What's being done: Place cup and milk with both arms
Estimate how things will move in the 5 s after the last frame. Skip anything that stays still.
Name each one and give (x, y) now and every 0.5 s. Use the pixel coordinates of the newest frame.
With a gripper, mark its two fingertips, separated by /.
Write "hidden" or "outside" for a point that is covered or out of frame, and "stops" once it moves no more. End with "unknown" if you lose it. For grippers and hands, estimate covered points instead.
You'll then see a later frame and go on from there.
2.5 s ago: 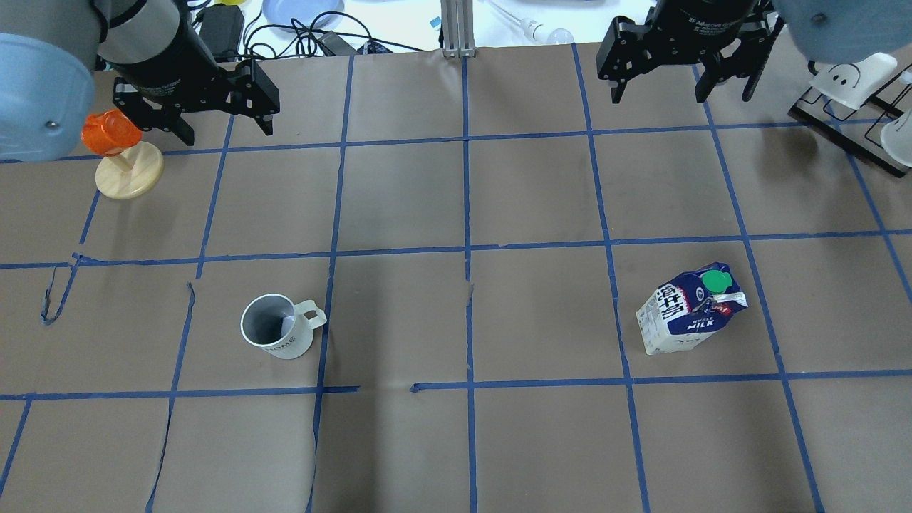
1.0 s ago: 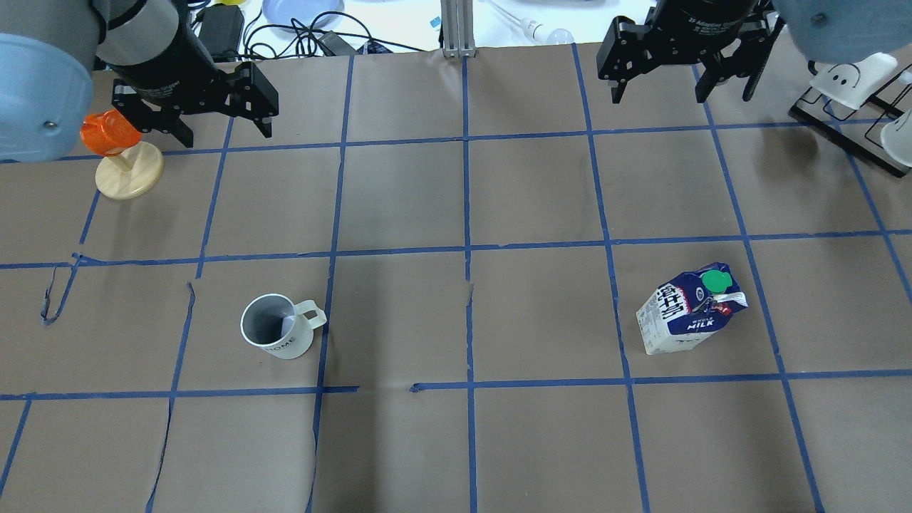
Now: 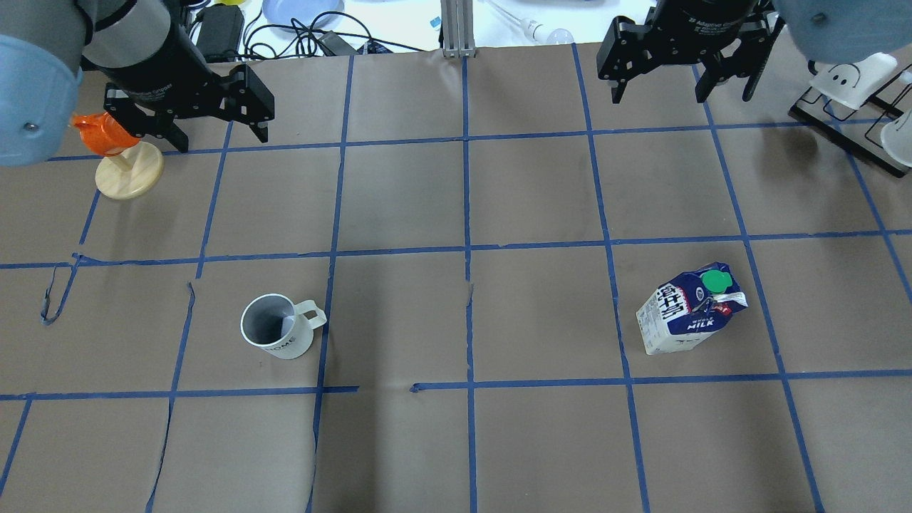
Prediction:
white mug: (281, 326) (281, 326) (281, 326) (281, 326) (281, 325) (282, 319) (289, 275) (373, 275) (423, 284) (460, 293) (456, 292)
robot's left gripper: (190, 146)/(262, 135) (196, 201)/(264, 194) (199, 275)/(259, 271) (215, 317)/(267, 313) (225, 337)/(272, 333) (253, 325)/(258, 325) (254, 280)/(257, 280) (343, 275)/(345, 275) (412, 294)/(415, 293) (433, 300)/(437, 299) (366, 249)/(407, 236)
robot's right gripper: (619, 96)/(696, 96) (619, 96)/(696, 96) (618, 96)/(696, 96) (618, 97)/(696, 97) (622, 119)/(699, 119) (644, 182)/(722, 175) (652, 206)/(728, 194) (669, 217)/(742, 204) (693, 251)/(760, 239) (675, 291)/(738, 280) (677, 299)/(730, 289)

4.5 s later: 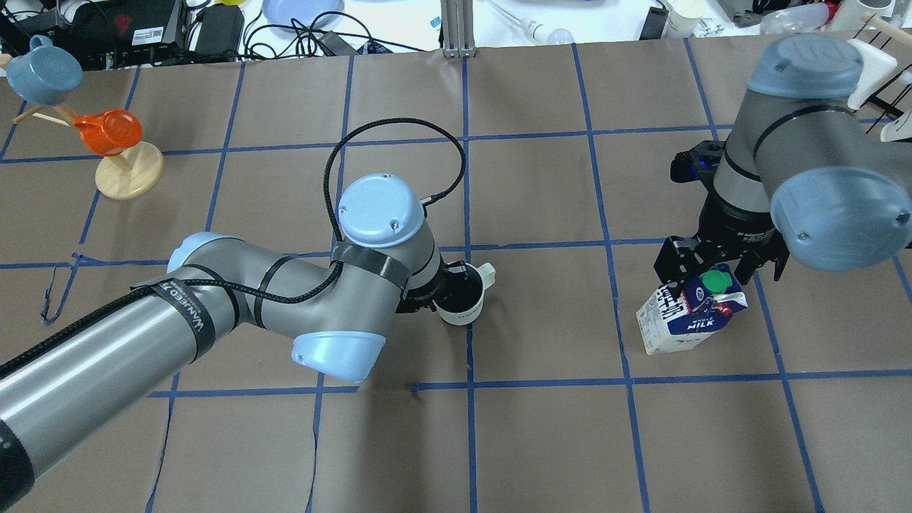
blue and white milk carton: (690, 308) (690, 308) (695, 297) (627, 272) (558, 248) (529, 266) (526, 278) stops
robot's left gripper: (434, 301)/(437, 300) (370, 251)/(410, 238) (218, 192)/(288, 183) (186, 158)/(258, 151) stops
robot's right gripper: (675, 291)/(738, 280) (677, 299)/(731, 289) (693, 288)/(717, 284) (658, 228)/(681, 228) (550, 207)/(572, 210) (518, 250)/(541, 253) (518, 266)/(541, 269) (515, 268)/(546, 271) (503, 241)/(565, 247) (529, 158)/(599, 163) (547, 125)/(624, 131)

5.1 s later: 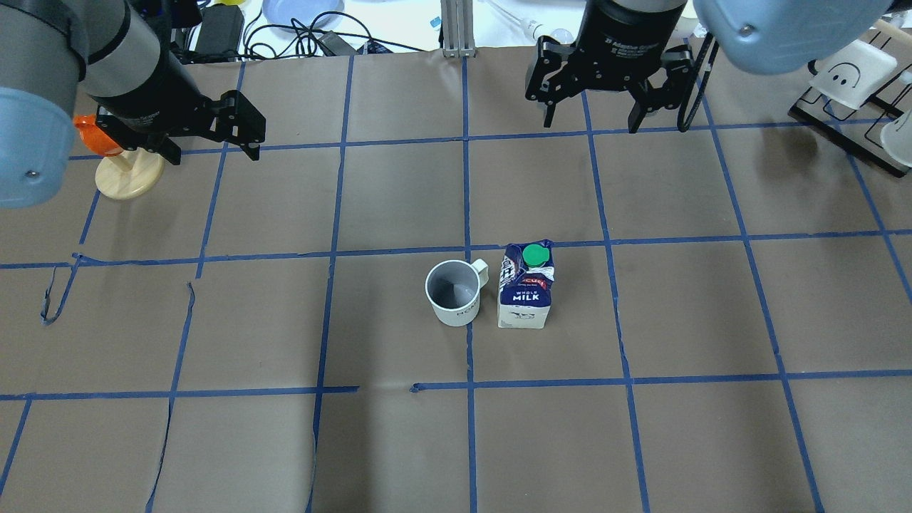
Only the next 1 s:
robot's right gripper: (555, 118)/(632, 125) (647, 92)/(727, 98) (649, 116)/(731, 120)

